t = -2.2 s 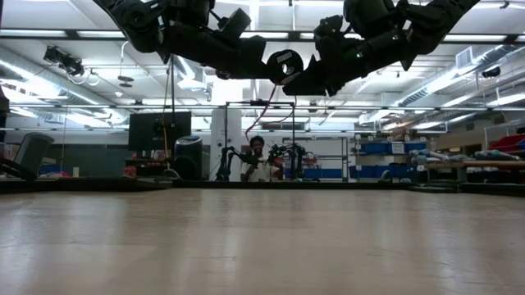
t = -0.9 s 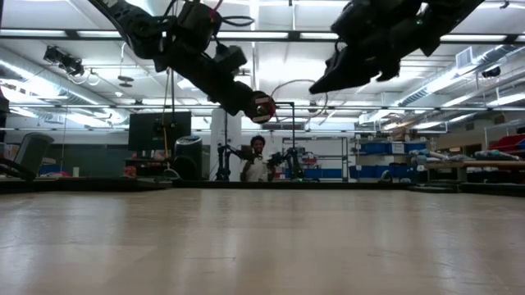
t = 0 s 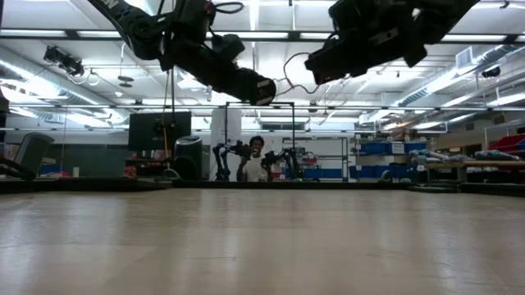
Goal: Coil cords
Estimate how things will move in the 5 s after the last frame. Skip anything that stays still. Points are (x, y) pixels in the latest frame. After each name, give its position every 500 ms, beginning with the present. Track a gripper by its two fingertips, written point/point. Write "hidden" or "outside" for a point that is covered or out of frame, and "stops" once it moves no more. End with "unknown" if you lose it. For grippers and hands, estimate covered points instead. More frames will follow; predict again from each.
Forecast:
black spool: (261, 91) (264, 54) (263, 41) (262, 29) (268, 15) (284, 25) (289, 35) (288, 52) (289, 56) (294, 47) (296, 42)
red cord: (296, 79) (286, 74) (297, 74) (307, 74) (307, 103) (310, 120) (285, 127) (272, 136) (274, 129) (264, 128) (264, 123)
robot's left gripper: (250, 94)/(250, 95) (255, 62)/(255, 62) (256, 38)/(256, 38) (255, 36)/(255, 36) (261, 26)/(261, 26) (277, 36)/(278, 36) (281, 45)/(281, 45) (280, 62)/(280, 62) (281, 68)/(281, 68) (286, 61)/(286, 61) (289, 52)/(289, 52)
robot's right gripper: (308, 64)/(308, 64) (288, 93)/(288, 93) (305, 131)/(305, 131) (329, 155)/(325, 156) (343, 131)/(340, 130) (322, 87)/(323, 88) (299, 65)/(301, 66) (299, 57)/(303, 57) (297, 42)/(300, 42) (292, 32)/(294, 32) (279, 21)/(281, 22)

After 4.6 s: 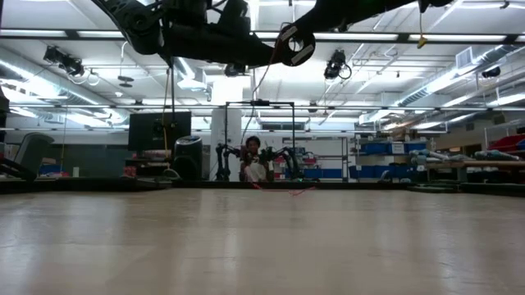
black spool: (295, 45) (296, 42) (291, 42) (286, 42) (281, 43) (278, 51) (276, 57) (276, 56) (276, 54) (275, 56) (281, 72)
red cord: (262, 128) (264, 122) (264, 130) (263, 137) (262, 144) (260, 148) (258, 152) (258, 151) (258, 151) (257, 152) (255, 157)
robot's left gripper: (287, 58)/(287, 58) (289, 53)/(289, 53) (290, 49)/(290, 49) (289, 56)/(289, 56) (271, 59)/(271, 59) (265, 71)/(265, 71) (267, 67)/(267, 67) (268, 66)/(268, 66) (268, 67)/(268, 67) (267, 68)/(267, 68) (258, 84)/(260, 84)
robot's right gripper: (291, 29)/(293, 30) (275, 20)/(277, 21) (279, 4)/(280, 7) (320, 52)/(320, 54) (311, 93)/(312, 95) (307, 102)/(307, 106) (293, 74)/(293, 77) (290, 69)/(290, 72) (286, 59)/(286, 61) (285, 57)/(285, 57) (292, 78)/(292, 78)

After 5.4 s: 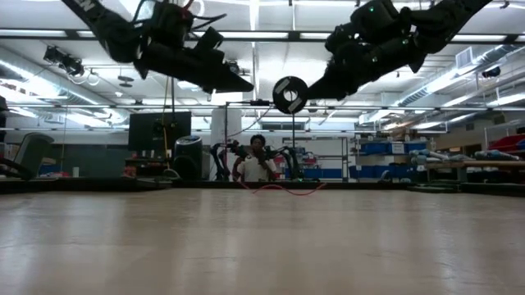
black spool: (290, 95) (287, 81) (282, 73) (269, 85) (266, 86) (266, 84) (266, 81) (267, 75) (269, 59) (272, 39) (272, 32)
red cord: (256, 161) (256, 158) (256, 156) (249, 162) (247, 162) (248, 161) (249, 160) (251, 158) (254, 152) (254, 143) (254, 141)
robot's left gripper: (252, 89)/(254, 88) (250, 84)/(252, 82) (255, 72)/(256, 69) (258, 77)/(260, 74) (259, 73)/(260, 70) (259, 78)/(260, 76) (259, 82)/(259, 82) (258, 79)/(258, 79) (260, 61)/(260, 61) (262, 37)/(262, 37) (262, 33)/(262, 33)
robot's right gripper: (301, 96)/(301, 96) (298, 86)/(298, 86) (295, 76)/(295, 76) (276, 94)/(276, 94) (278, 99)/(278, 99) (275, 84)/(275, 84) (277, 86)/(277, 87) (290, 111)/(290, 114) (261, 133)/(262, 136) (241, 110)/(242, 113) (235, 101)/(236, 104)

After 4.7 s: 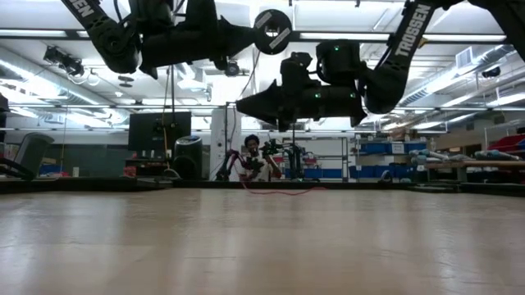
black spool: (272, 32) (272, 33) (272, 32) (272, 35) (269, 63) (264, 88) (263, 90) (260, 85) (263, 67) (264, 51) (265, 44)
red cord: (253, 140) (254, 141) (254, 141) (254, 142) (276, 146) (290, 142) (285, 132) (290, 122) (263, 121) (255, 121) (258, 115)
robot's left gripper: (262, 33)/(262, 33) (262, 33)/(262, 33) (262, 33)/(262, 33) (262, 34)/(262, 34) (261, 67)/(261, 67) (256, 88)/(256, 88) (253, 95)/(253, 95) (250, 88)/(250, 88) (253, 65)/(253, 65) (254, 54)/(254, 54) (254, 51)/(254, 51)
robot's right gripper: (238, 105)/(239, 108) (236, 112)/(237, 115) (236, 107)/(236, 109) (236, 99)/(236, 100) (273, 117)/(273, 117) (295, 109)/(295, 109) (276, 80)/(277, 80) (268, 60)/(270, 63) (258, 55)/(260, 59) (250, 59)/(253, 62) (251, 66)/(253, 67)

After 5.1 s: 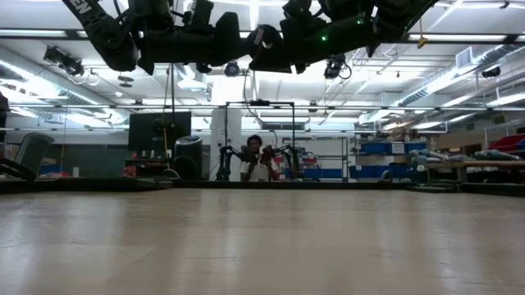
red cord: (258, 114) (262, 102) (275, 96) (270, 97) (282, 96) (278, 98) (263, 102) (266, 101) (257, 97) stops
robot's right gripper: (251, 67)/(252, 68) (253, 76)/(254, 76) (262, 88)/(263, 89) (267, 69)/(269, 71) (279, 84)/(281, 86) (278, 76)/(279, 79) (276, 72)/(277, 75) (274, 69)/(275, 71) (271, 61)/(272, 61) (269, 56)/(270, 54) (262, 54)/(262, 51)

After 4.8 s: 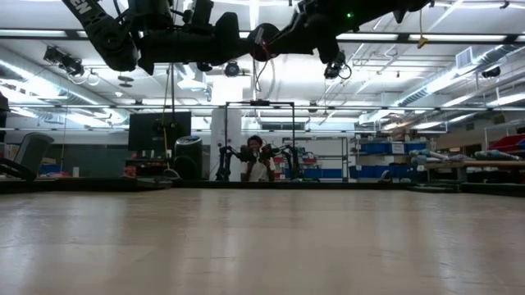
black spool: (265, 43) (265, 42) (265, 42) (265, 42) (266, 51) (262, 73) (264, 70) (266, 67) (266, 58) (268, 52) (270, 57)
red cord: (258, 91) (252, 98) (249, 97) (246, 97) (277, 93) (284, 69) (264, 53) (245, 38) (244, 40) (240, 42) (249, 48)
robot's left gripper: (255, 47)/(255, 47) (255, 47)/(255, 47) (255, 48)/(255, 48) (254, 48)/(254, 48) (255, 55)/(255, 55) (252, 72)/(252, 72) (254, 81)/(254, 81) (256, 73)/(256, 73) (256, 63)/(256, 63) (259, 57)/(259, 57) (260, 66)/(260, 66)
robot's right gripper: (266, 50)/(266, 47) (254, 70)/(254, 66) (249, 69)/(249, 68) (257, 80)/(257, 80) (296, 78)/(296, 78) (303, 37)/(303, 37) (286, 7)/(286, 7) (248, 21)/(248, 21) (242, 47)/(242, 47) (251, 77)/(251, 77) (264, 83)/(265, 83)

